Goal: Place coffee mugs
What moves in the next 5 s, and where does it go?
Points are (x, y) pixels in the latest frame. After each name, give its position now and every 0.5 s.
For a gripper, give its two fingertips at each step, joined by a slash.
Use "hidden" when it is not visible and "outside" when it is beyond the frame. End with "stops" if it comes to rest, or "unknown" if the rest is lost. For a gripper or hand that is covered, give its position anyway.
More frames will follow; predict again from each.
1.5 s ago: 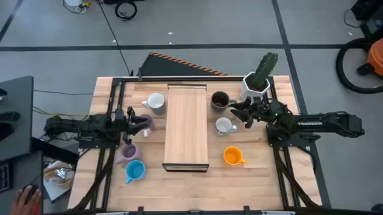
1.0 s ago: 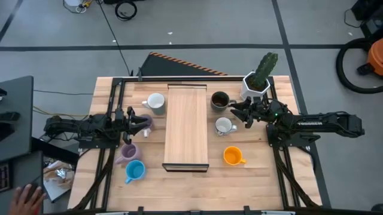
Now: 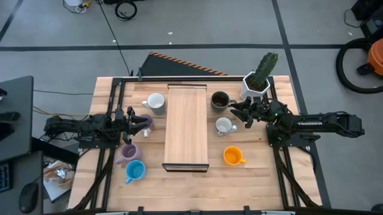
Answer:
robot's left gripper: (148, 120)/(148, 124) (148, 120)/(148, 124) (148, 120)/(148, 124) (148, 120)/(148, 124) (148, 119)/(148, 123) (146, 116)/(146, 120) (148, 109)/(148, 113) (151, 110)/(152, 114) (139, 114)/(141, 118) (136, 130)/(140, 133) (138, 135)/(143, 138)
robot's right gripper: (230, 110)/(231, 105) (230, 110)/(231, 105) (230, 110)/(231, 105) (230, 110)/(231, 105) (231, 107)/(231, 102) (234, 98)/(235, 95) (227, 99)/(228, 93) (218, 114)/(218, 106) (216, 125)/(217, 115) stops

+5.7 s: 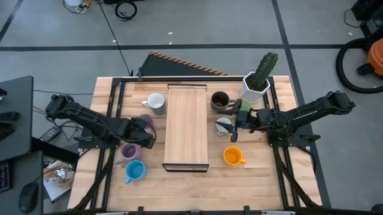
purple mug with white handle: (145, 124) (145, 124) (145, 124) (145, 124) (145, 124) (146, 124) (146, 124) (146, 124) (146, 124) (149, 119) (152, 112)
robot's left gripper: (139, 136)/(146, 140) (142, 135)/(150, 137) (143, 135)/(150, 137) (144, 134)/(149, 136) (143, 136)/(145, 138) (143, 136)/(145, 137) (143, 137)/(147, 140) (144, 133)/(149, 135) (143, 133)/(145, 134) (138, 135)/(139, 136) (135, 124)/(135, 126)

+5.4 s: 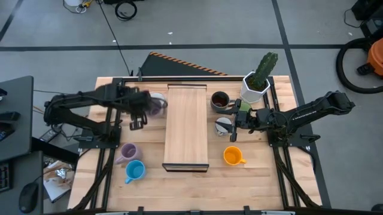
purple mug with white handle: (154, 107) (168, 97) (174, 91) stops
robot's left gripper: (143, 110)/(143, 112) (160, 96)/(159, 98) (165, 91)/(164, 93) (165, 90)/(165, 91) (166, 92)/(166, 94) (164, 90)/(164, 91) (164, 88)/(164, 91) (164, 85)/(163, 93) (158, 78)/(158, 88) (174, 86)/(173, 96) (177, 85)/(175, 95)

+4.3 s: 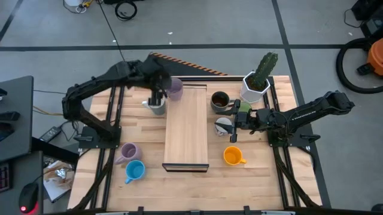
robot's left gripper: (167, 81)/(166, 92) (177, 86)/(175, 96) (177, 85)/(175, 95) (174, 88)/(173, 98) (157, 91)/(158, 102) (137, 81)/(140, 89) (145, 95)/(146, 101) (140, 97)/(143, 102) (141, 97)/(144, 103) stops

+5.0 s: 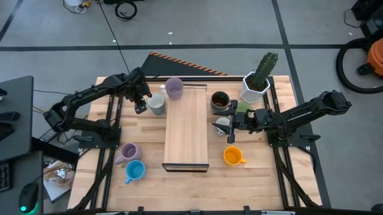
pale teal and white mug: (156, 104) (156, 104) (156, 104) (156, 104) (156, 104) (156, 104) (155, 104) (153, 101) (147, 81) (146, 64) (161, 87)
robot's left gripper: (143, 98)/(146, 105) (145, 99)/(147, 106) (148, 102)/(149, 109) (149, 104)/(150, 111) (148, 106)/(149, 111) (148, 108)/(148, 111) (146, 109)/(146, 111) (144, 105)/(144, 106) (139, 87)/(140, 89) (139, 72)/(139, 74) (155, 90)/(155, 92)

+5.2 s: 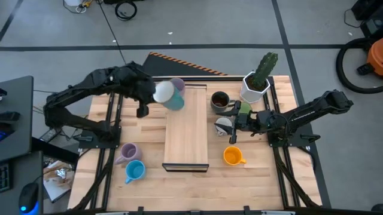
pale teal and white mug: (168, 96) (170, 104) stops
robot's left gripper: (159, 99)/(159, 101) (162, 111)/(162, 113) (162, 108)/(162, 109) (162, 105)/(162, 107) (163, 104)/(163, 108) (162, 102)/(162, 108) (161, 99)/(161, 108) (153, 95)/(155, 104) (147, 119)/(147, 127) (136, 148)/(136, 153) (130, 154)/(131, 159)

